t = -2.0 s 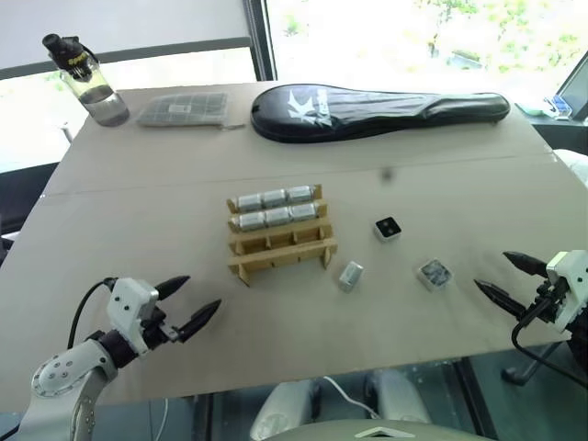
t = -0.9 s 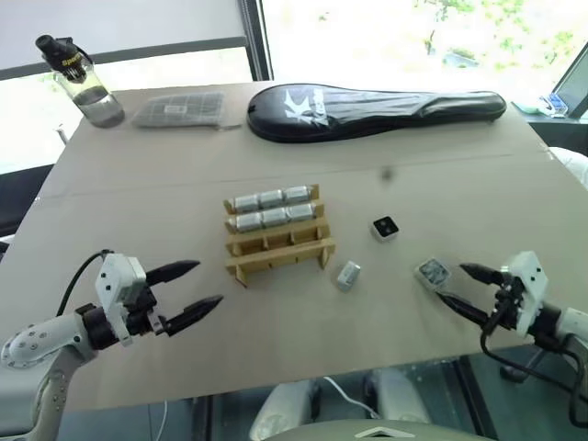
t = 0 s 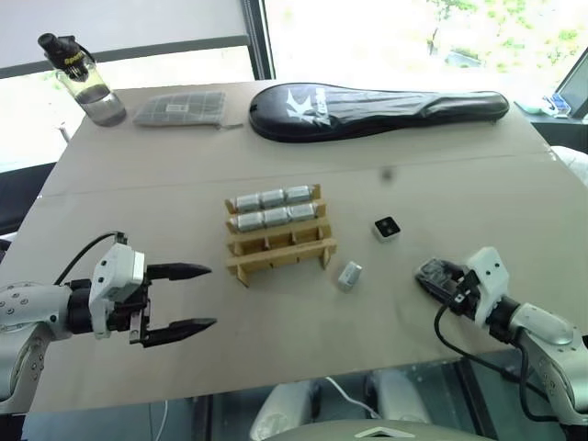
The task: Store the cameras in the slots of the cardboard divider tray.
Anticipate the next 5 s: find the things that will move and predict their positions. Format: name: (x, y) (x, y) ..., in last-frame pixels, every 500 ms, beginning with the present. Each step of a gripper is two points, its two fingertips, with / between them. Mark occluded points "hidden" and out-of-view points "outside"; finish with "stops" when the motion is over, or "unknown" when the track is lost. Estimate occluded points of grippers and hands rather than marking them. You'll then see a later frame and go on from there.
small silver camera: (433, 274) (398, 232) (312, 241) (307, 239) (304, 238) (299, 238) (298, 239) (297, 241) (274, 239) (252, 237) (239, 235)
small silver camera with black face: (386, 230) (386, 230) (379, 228) (381, 228) (379, 228) (374, 227) (374, 227) (374, 227) (377, 227) (381, 228) (383, 228)
left gripper: (212, 270)/(217, 321) (262, 220)/(275, 262) (311, 202)/(329, 233) (302, 211)/(311, 247) (293, 217)/(296, 254) (286, 224)/(290, 248) (289, 222)/(293, 247) (291, 227)/(293, 242) (269, 226)/(271, 242) (247, 225)/(248, 242) (233, 224)/(235, 242)
right gripper: (432, 260)/(415, 277) (398, 217)/(381, 239) (302, 221)/(302, 251) (297, 224)/(299, 254) (293, 224)/(297, 250) (288, 223)/(292, 249) (283, 225)/(288, 251) (280, 217)/(288, 259) (341, 233)/(344, 280) (402, 249)/(400, 300) (451, 260)/(446, 316)

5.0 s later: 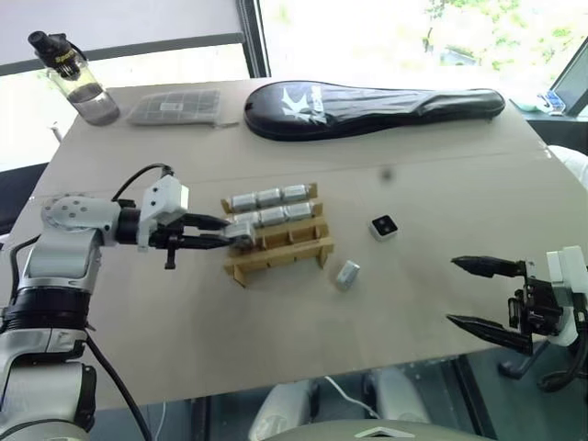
small silver camera: (239, 235) (246, 243) (249, 247) (246, 248) (251, 247) (248, 248) (245, 249) (246, 248) (238, 253) stops
small silver camera with black face: (383, 228) (383, 228) (384, 228) (382, 228) (386, 228) (383, 228) (381, 228) (390, 221) (332, 223) (315, 230) (302, 235)
left gripper: (233, 224)/(235, 242) (239, 232)/(242, 249) (248, 233)/(249, 263) (236, 192)/(244, 231) (215, 236)/(225, 274) (199, 255)/(213, 295) (203, 243)/(215, 286) (207, 232)/(221, 267) (257, 199)/(265, 230) (263, 206)/(266, 236) (265, 212)/(264, 242)
right gripper: (451, 260)/(446, 316) (457, 262)/(449, 316) (461, 258)/(452, 311) (447, 253)/(436, 305) (406, 201)/(395, 243) (381, 221)/(361, 239) (386, 224)/(362, 236) (397, 212)/(379, 227) (324, 209)/(329, 235) (308, 216)/(313, 241) (295, 221)/(302, 246)

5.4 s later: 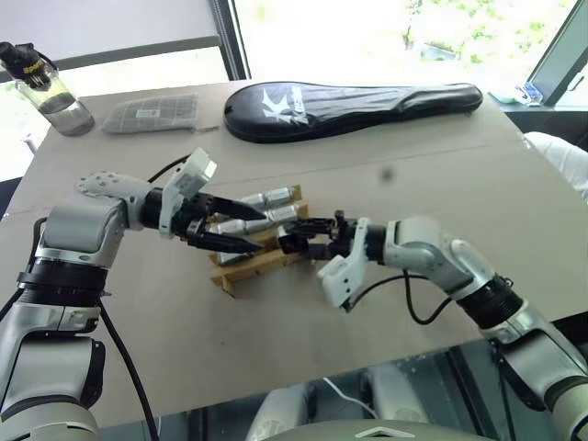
small silver camera: (232, 255) (232, 255) (232, 255) (234, 254) (246, 248) (247, 248) (247, 248) (249, 248) (246, 249) (243, 250) (247, 249)
small silver camera with black face: (292, 239) (285, 235) (284, 233) (286, 235) (284, 213) (268, 222) (275, 235) (279, 238) (276, 241) (272, 243) (277, 242)
left gripper: (266, 217)/(263, 247) (275, 218)/(267, 247) (279, 219)/(277, 237) (278, 222)/(279, 238) (277, 199)/(280, 218) (261, 212)/(263, 227) (267, 226)/(269, 242) (270, 229)/(274, 245) (266, 212)/(271, 245) (238, 221)/(252, 264) (222, 267)/(228, 322)
right gripper: (285, 226)/(293, 249) (277, 222)/(288, 246) (275, 219)/(286, 245) (277, 206)/(293, 252) (418, 235)/(402, 280) (468, 256)/(457, 301) (469, 263)/(465, 316) (470, 259)/(464, 311) (445, 247)/(437, 299) (390, 231)/(394, 282) (347, 242)/(371, 282)

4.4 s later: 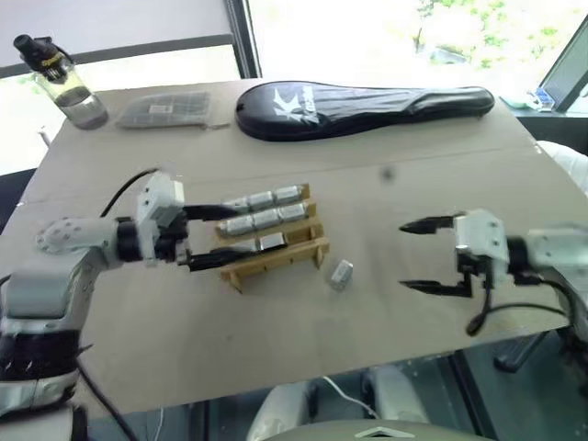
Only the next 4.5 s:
small silver camera: (341, 276) (345, 276) (344, 274) (332, 263) (319, 253) (300, 235) (300, 235) (300, 235) (307, 236) (310, 236)
left gripper: (242, 212)/(256, 253) (226, 258)/(233, 310) (218, 278)/(222, 337) (212, 266)/(219, 322) (206, 255)/(217, 307) (198, 248)/(211, 299) (198, 249)/(210, 299) (198, 249)/(210, 300) (178, 260)/(204, 296) (163, 276)/(198, 300)
right gripper: (399, 229)/(399, 282) (356, 240)/(376, 282) (327, 247)/(358, 280) (320, 243)/(343, 269) (312, 240)/(328, 259) (296, 226)/(307, 241) (296, 225)/(306, 241) (294, 223)/(307, 243) (385, 233)/(381, 256) (451, 251)/(435, 276)

